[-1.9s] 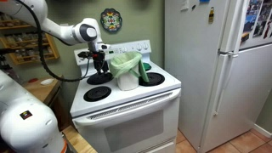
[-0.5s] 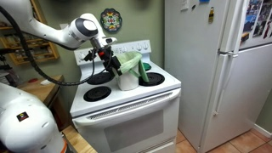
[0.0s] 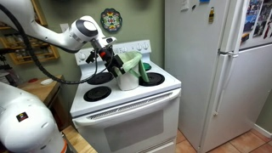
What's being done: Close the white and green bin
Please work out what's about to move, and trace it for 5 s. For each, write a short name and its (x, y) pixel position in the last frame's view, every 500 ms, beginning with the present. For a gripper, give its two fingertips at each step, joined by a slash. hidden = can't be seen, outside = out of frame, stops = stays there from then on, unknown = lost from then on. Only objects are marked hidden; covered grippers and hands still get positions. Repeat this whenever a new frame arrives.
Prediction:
gripper: (124, 73)/(117, 77) (137, 73)/(127, 77) (139, 74)/(129, 76) (145, 76)/(133, 78) (151, 73)/(138, 75) (151, 74)/(138, 75) (154, 72)/(141, 73) (151, 74)/(139, 74) (154, 75)/(141, 74) stops

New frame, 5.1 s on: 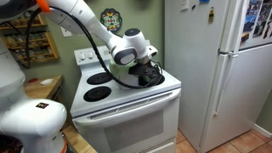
white bin with green lid and liner: (128, 71) (128, 71) (127, 71) (125, 71) (125, 71) (124, 71) (122, 72) stops
gripper: (155, 76)/(143, 75) (159, 75)/(147, 75) (160, 68)/(148, 68) (159, 64)/(148, 64) (160, 67)/(149, 67) (161, 62)/(150, 62) (162, 60)/(151, 59) (163, 64)/(153, 63) (162, 70)/(152, 68) (163, 71)/(153, 68) (163, 80)/(154, 74)

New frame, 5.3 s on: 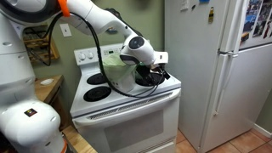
gripper: (167, 78)/(159, 71) (164, 73)/(156, 64) (152, 69)/(148, 58) (146, 71)/(143, 61) (143, 73)/(142, 63) (142, 72)/(142, 64) (141, 72)/(142, 66) (141, 71)/(142, 67) (143, 68)/(143, 67) (145, 67)/(145, 66) (152, 63)/(151, 62)

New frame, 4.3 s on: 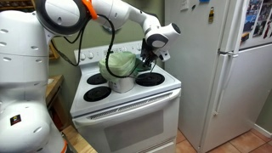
white bin with green lid and liner: (122, 71) (125, 70) (128, 69) (128, 69) (127, 68) (127, 68) (126, 66) (126, 65) (127, 62) (125, 61) (125, 63)
gripper: (144, 67)/(144, 66) (150, 65)/(149, 63) (153, 61)/(153, 59) (153, 57)/(152, 56) (153, 55)/(153, 54) (153, 51)/(152, 50) (152, 44)/(151, 43) (152, 44)/(151, 43) (149, 37)/(148, 37) (144, 35)/(143, 35) (145, 38)/(144, 38)

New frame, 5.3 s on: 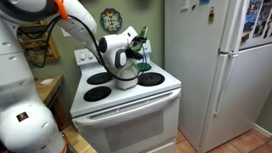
gripper: (145, 39)/(144, 39) (145, 39)/(144, 39) (145, 37)/(143, 37) (142, 36)/(140, 37) (138, 41)/(136, 42) (134, 44)/(133, 45) (133, 46)/(128, 50) (135, 45)/(126, 50) (129, 48)/(118, 52) (127, 48)/(116, 52) (124, 48)/(113, 50)

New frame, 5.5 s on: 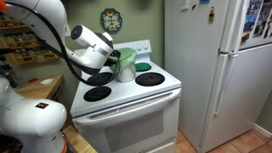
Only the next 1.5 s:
gripper: (118, 57)/(107, 57) (118, 58)/(107, 56) (115, 40)/(105, 36) (115, 33)/(105, 30)

